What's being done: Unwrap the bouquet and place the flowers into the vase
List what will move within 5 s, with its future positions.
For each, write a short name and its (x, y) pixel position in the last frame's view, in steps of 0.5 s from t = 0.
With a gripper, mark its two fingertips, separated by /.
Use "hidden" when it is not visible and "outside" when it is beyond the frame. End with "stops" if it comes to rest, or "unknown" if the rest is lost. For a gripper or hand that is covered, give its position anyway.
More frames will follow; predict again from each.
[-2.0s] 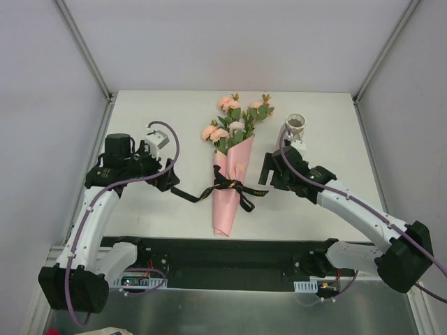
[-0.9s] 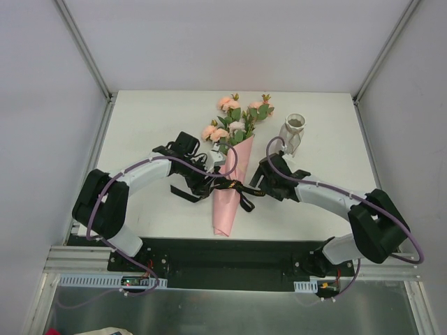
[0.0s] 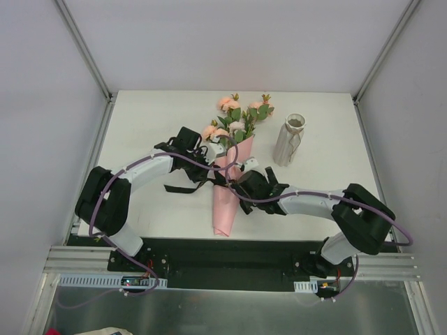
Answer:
robot's left gripper: (206, 178)/(206, 179) (206, 178)/(207, 179) (207, 176)/(207, 177) (206, 175)/(206, 176) (206, 175)/(206, 176) (206, 176)/(206, 176) (202, 174)/(203, 175) (155, 150)/(156, 150) (111, 152)/(137, 157) (124, 164)/(148, 170) (123, 168)/(147, 173)
robot's right gripper: (250, 195)/(270, 185) (240, 189)/(249, 183) (252, 192)/(252, 192) (241, 200)/(257, 191) (234, 194)/(248, 184) (235, 190)/(236, 189) (246, 181)/(247, 180) (285, 169)/(286, 169) (298, 173)/(325, 178) (221, 211)/(238, 190) (210, 227)/(218, 204)

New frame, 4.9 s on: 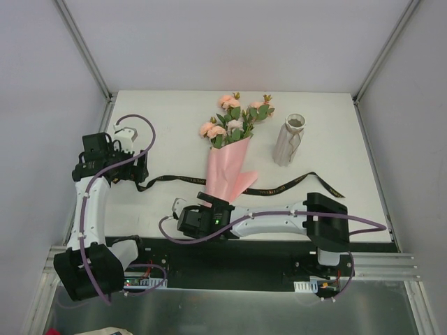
pink wrapping paper: (226, 179) (226, 179) (226, 175) (225, 173) (223, 173) (221, 172) (221, 172) (223, 173) (227, 174) (231, 175) (244, 184)
robot's left gripper: (123, 167)/(147, 173) (124, 172)/(148, 178) (123, 172)/(148, 178) (122, 170)/(147, 176) (122, 169)/(147, 175) (122, 169)/(147, 175) (122, 169)/(147, 176) (123, 170)/(147, 176) (122, 170)/(147, 176) (128, 159)/(153, 168) (154, 146)/(175, 160)
robot's right gripper: (210, 226)/(218, 203) (206, 226)/(215, 203) (209, 219)/(216, 198) (208, 206)/(219, 188) (220, 201)/(240, 186) (201, 218)/(213, 197) (208, 203)/(218, 184) (202, 202)/(209, 184) (206, 174)/(229, 161) (245, 192)/(273, 186) (264, 184)/(293, 188)

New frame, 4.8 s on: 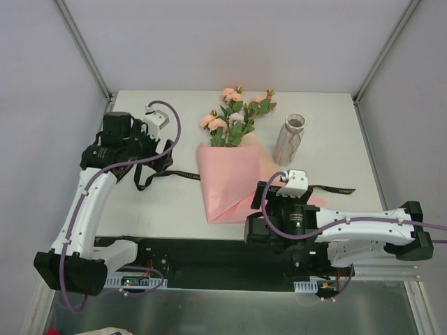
pink wrapping paper: (243, 184) (244, 185) (244, 185) (245, 185) (242, 186) (228, 186) (222, 186) stops
robot's left gripper: (151, 146)/(172, 161) (151, 146)/(173, 160) (146, 153)/(168, 168) (144, 155)/(167, 170) (135, 154)/(161, 167) (103, 148)/(137, 158) (118, 155)/(148, 168) (167, 153)/(184, 164) (180, 155)/(192, 161) (185, 157)/(197, 163) (183, 150)/(197, 158)
robot's right gripper: (259, 186)/(289, 189) (276, 189)/(301, 194) (247, 172)/(267, 172) (243, 171)/(250, 171) (194, 151)/(197, 150) (149, 168)/(155, 165) (164, 160)/(182, 155) (217, 149)/(232, 144) (232, 156)/(243, 152) (236, 155)/(246, 151) (237, 156)/(247, 152)

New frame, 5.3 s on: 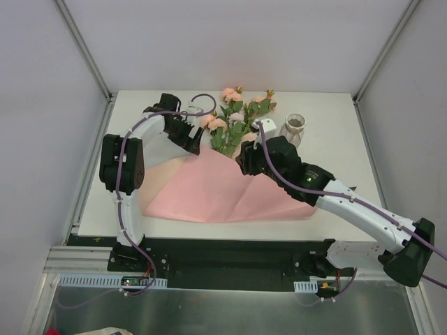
pink wrapping paper: (221, 186) (221, 186) (221, 186) (221, 186) (221, 186) (220, 186) (228, 192) (228, 197) (221, 217) (219, 224) (219, 225)
robot's left gripper: (185, 143)/(200, 153) (192, 144)/(205, 154) (196, 150)/(206, 157) (200, 152)/(203, 154) (203, 143)/(204, 144) (201, 151)/(202, 152) (198, 204)/(198, 206) (187, 209)/(175, 245) (173, 166)/(180, 202) (169, 166)/(185, 184) (158, 170)/(175, 181)
robot's right gripper: (237, 158)/(247, 154) (238, 160)/(247, 156) (238, 159)/(246, 156) (238, 159)/(245, 156) (239, 159)/(244, 157) (245, 153)/(250, 151) (235, 144)/(239, 143) (218, 191)/(220, 190) (222, 216)/(232, 205) (228, 147)/(234, 145) (236, 150)/(241, 149)

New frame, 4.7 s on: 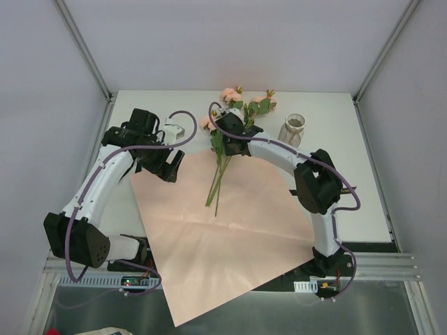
pale pink rose stem: (228, 149) (228, 149) (229, 149) (233, 153) (245, 160) (251, 164) (253, 165) (252, 164) (250, 163) (244, 164) (244, 166)
leafy peach flower stem: (243, 137) (243, 137) (243, 137) (246, 140) (250, 144) (255, 146) stops
robot's left gripper: (158, 168)/(176, 180) (159, 173)/(176, 184) stops
robot's right gripper: (231, 150)/(237, 149) (236, 147)/(242, 147) (234, 147)/(242, 147) (238, 149)/(240, 149) (244, 151)/(251, 151) (248, 161)/(254, 160) (258, 171)/(263, 170) (250, 165)/(255, 164) (250, 166)/(255, 165) (239, 168)/(243, 167) (239, 169)/(248, 167)

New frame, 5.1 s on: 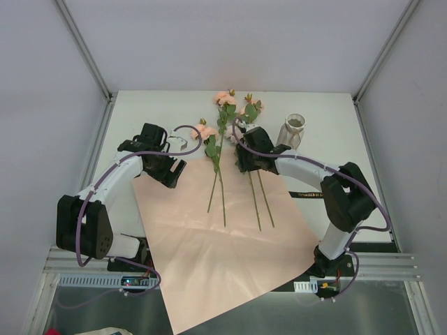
pale pink rose stem: (244, 167) (245, 167) (245, 166) (244, 150) (254, 78) (294, 33) (315, 38) (308, 68) (304, 79) (300, 88) (298, 92)
robot's left gripper: (159, 174)/(175, 185) (159, 174)/(175, 185) (159, 174)/(175, 185) (159, 174)/(175, 185) (153, 165)/(173, 176) (148, 162)/(169, 171) stops
robot's right gripper: (240, 167)/(249, 165) (242, 168)/(250, 166) (243, 171)/(249, 170) (244, 163)/(245, 162) (248, 107)/(249, 106) (302, 44)/(303, 44) (307, 57)/(308, 57) (299, 85)/(309, 85) (288, 96)/(305, 94) (234, 127)/(249, 119) (246, 151)/(257, 146)

